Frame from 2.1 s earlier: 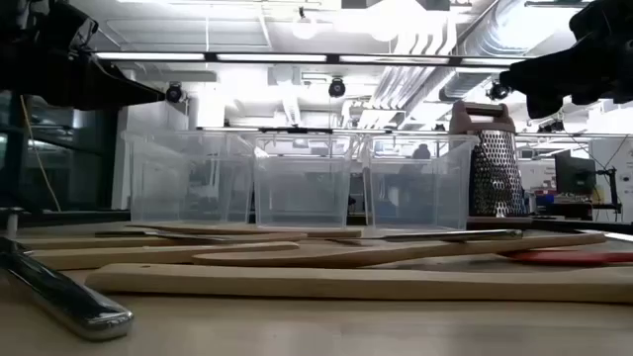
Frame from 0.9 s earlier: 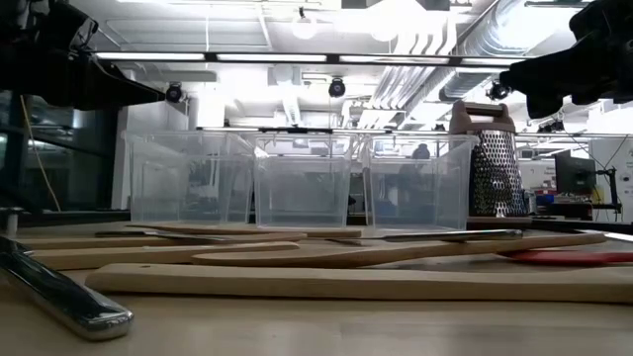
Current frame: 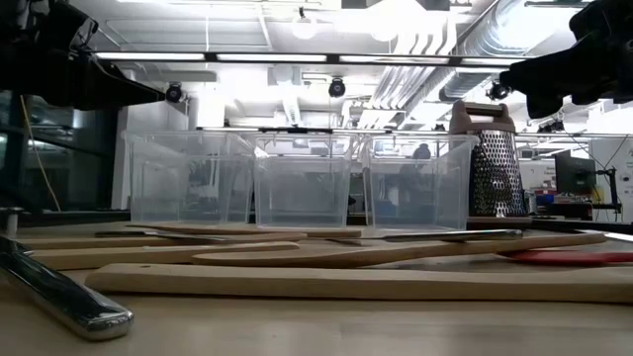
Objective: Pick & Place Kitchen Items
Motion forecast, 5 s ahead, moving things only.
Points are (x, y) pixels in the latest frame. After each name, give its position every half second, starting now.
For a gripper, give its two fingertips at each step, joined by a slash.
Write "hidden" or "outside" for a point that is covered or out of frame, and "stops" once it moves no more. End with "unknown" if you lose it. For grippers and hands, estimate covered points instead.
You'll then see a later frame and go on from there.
robot's right gripper: (508, 74)/(499, 81) (508, 74)/(499, 81) (508, 74)/(499, 80) (524, 57)/(518, 75) (542, 81)/(547, 99) (572, 113)/(582, 127) (629, 129)/outside outside (629, 202)/outside (624, 209)/outside (592, 211)/outside

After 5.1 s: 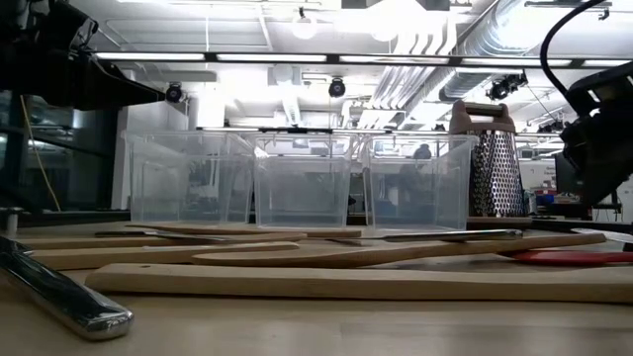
silver table knife: (623, 236) (612, 237) (611, 236) (608, 234) (605, 206) (585, 129) (517, 66) (433, 47) (401, 96) (406, 123) (417, 156)
robot's right gripper: (584, 213)/(629, 260) (585, 234)/(615, 265) (603, 253)/(612, 262) (608, 256)/(608, 257) (621, 229)/(621, 230) (571, 121)/(572, 121) (466, 21)/(466, 21) (411, 43)/(411, 43) (392, 86)/(392, 87) (392, 122)/(392, 122) (395, 155)/(395, 155)

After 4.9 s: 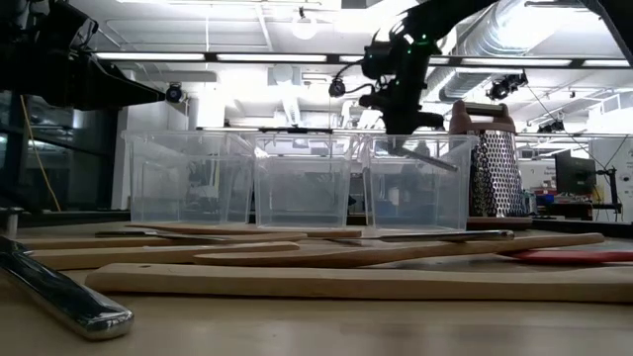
silver table knife: (417, 156) (417, 173) (416, 199) (415, 224) stops
robot's right gripper: (394, 152)/(394, 152) (402, 161)/(403, 161) (401, 181)/(401, 181) (399, 184)/(402, 185) (398, 129)/(403, 132) (437, 76)/(448, 93) (474, 127)/(492, 164) (416, 195)/(442, 236) (396, 204)/(423, 243) (399, 204)/(427, 244) (389, 212)/(418, 252)

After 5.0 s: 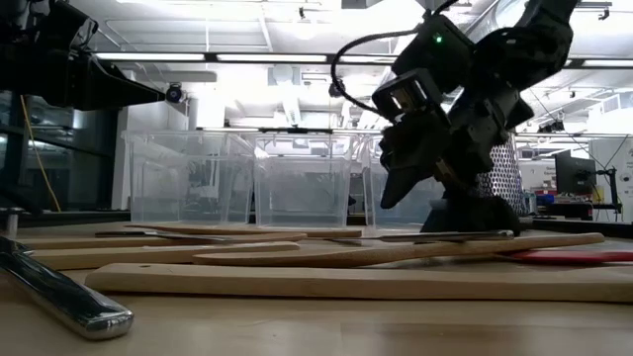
silver table knife: (440, 236) (439, 236) (432, 236) (405, 238) (405, 238) (405, 238) (402, 239) (398, 239) (399, 238) (401, 236) (404, 233)
robot's right gripper: (389, 212)/(418, 252) (373, 214)/(404, 256) (388, 237)/(406, 259) (396, 248)/(399, 252) (397, 237)/(414, 259) (388, 227)/(423, 268) (377, 242)/(412, 280) (370, 252)/(404, 284) (391, 277)/(399, 284) (397, 279)/(400, 281) (400, 240)/(403, 243)

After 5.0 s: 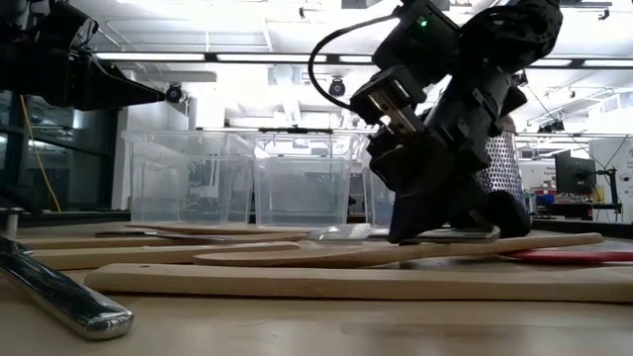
silver table knife: (404, 233) (403, 126) (408, 14) (417, 97) (418, 149) (421, 160) (419, 200) (418, 223) stops
robot's right gripper: (400, 240)/(403, 243) (374, 66)/(375, 69) (402, 18)/(402, 21) (414, 103)/(415, 104) (419, 153)/(420, 154) (418, 163)/(421, 165) (414, 150)/(419, 153) (423, 102)/(427, 109) (495, 98)/(497, 107) (568, 106)/(563, 119) (564, 127)/(563, 132)

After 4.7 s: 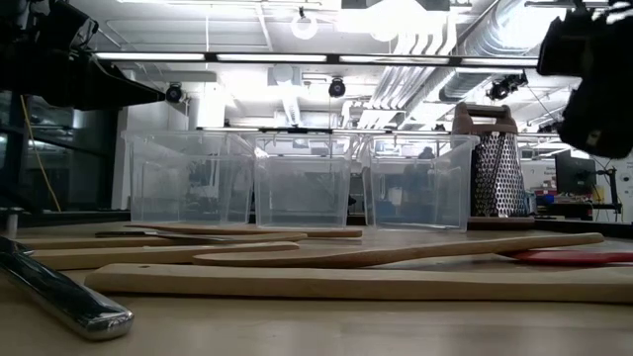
robot's right gripper: (566, 118)/(562, 132) (535, 120)/(535, 121) (504, 82)/(503, 82) (490, 74)/(490, 74) (496, 87)/(496, 87) (505, 91)/(505, 91) (505, 92)/(505, 92) (497, 68)/(497, 68) (493, 92)/(493, 93) (495, 94)/(494, 94) (497, 108)/(497, 109)

